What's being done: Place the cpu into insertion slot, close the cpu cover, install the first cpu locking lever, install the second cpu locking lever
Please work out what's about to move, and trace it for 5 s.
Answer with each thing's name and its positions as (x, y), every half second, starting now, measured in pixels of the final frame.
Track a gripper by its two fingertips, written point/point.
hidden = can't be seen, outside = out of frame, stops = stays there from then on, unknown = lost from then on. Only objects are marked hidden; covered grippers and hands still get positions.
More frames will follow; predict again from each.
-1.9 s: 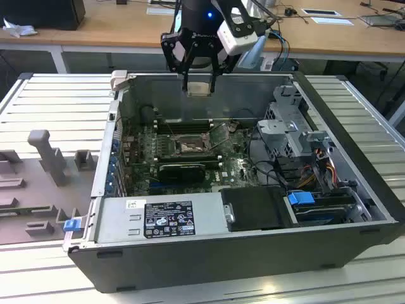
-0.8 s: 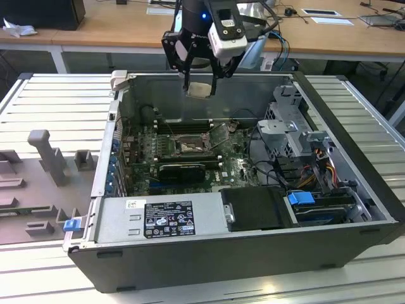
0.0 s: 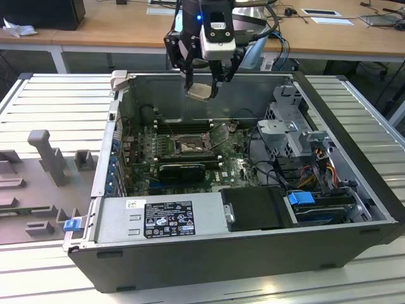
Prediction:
silver CPU chip: (199, 92) (200, 93) (200, 94) (201, 96) (201, 97) (201, 100) (201, 105) (201, 107) (201, 110) stops
gripper: (213, 96)/(191, 90) (213, 98)/(193, 90) (213, 100)/(195, 91) (213, 103)/(196, 93) (213, 104)/(198, 93) (212, 107)/(199, 96) (211, 113)/(199, 101) (211, 116)/(200, 103) (210, 118)/(202, 105) (209, 120)/(204, 107) (208, 123)/(204, 109)

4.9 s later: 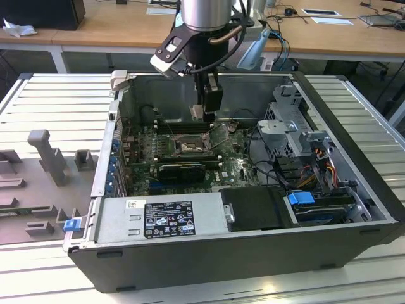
silver CPU chip: (201, 112) (201, 115) (201, 118) (200, 120) (200, 122) (200, 123) (199, 126) (198, 129) (197, 131) stops
gripper: (208, 122)/(204, 108) (207, 126)/(203, 112) (207, 128)/(204, 114) (206, 131)/(203, 117) (206, 132)/(203, 118) (206, 133)/(203, 119) (204, 135)/(200, 122) (202, 139)/(199, 125) stops

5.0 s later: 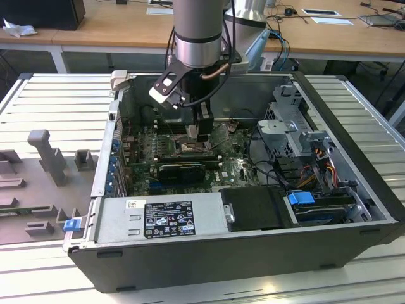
silver CPU chip: (196, 132) (196, 132) (196, 132) (196, 132) (196, 133) (196, 133) (195, 134) (193, 138) (192, 140) (191, 141) (190, 143)
gripper: (202, 141)/(199, 128) (202, 142)/(199, 128) (202, 142)/(199, 128) (202, 142)/(198, 129) (202, 142)/(198, 129) (201, 142)/(198, 128) (200, 143)/(197, 130) (197, 146)/(194, 133) (196, 148)/(193, 135) stops

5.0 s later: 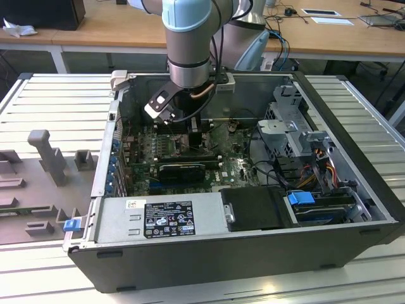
gripper: (194, 151)/(192, 138) (194, 152)/(192, 139) (194, 152)/(192, 139) (194, 153)/(192, 138) (194, 150)/(192, 137) (194, 144)/(193, 141) (193, 141)/(193, 141) (194, 140)/(193, 140) (194, 140)/(194, 139) (199, 140)/(199, 140) (199, 140)/(199, 140)

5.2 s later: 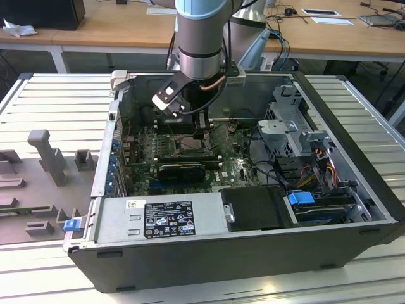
gripper: (199, 139)/(199, 139) (199, 138)/(199, 138) (199, 137)/(199, 137) (200, 136)/(200, 136) (200, 135)/(200, 135) (201, 133)/(201, 132) (202, 131)/(202, 131) (202, 129)/(202, 129) stops

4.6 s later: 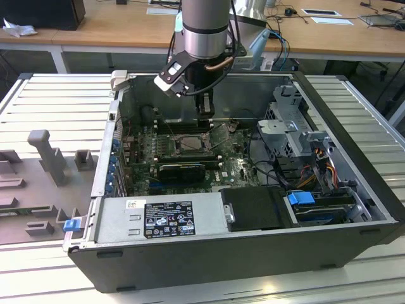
gripper: (203, 127)/(203, 127) (203, 126)/(203, 126) (204, 126)/(204, 126) (205, 125)/(205, 125) (205, 125)/(205, 125) (205, 125)/(205, 125) (207, 125)/(207, 124) (210, 125)/(210, 124) (212, 125)/(212, 124) (215, 125)/(215, 124) (219, 125)/(219, 125)

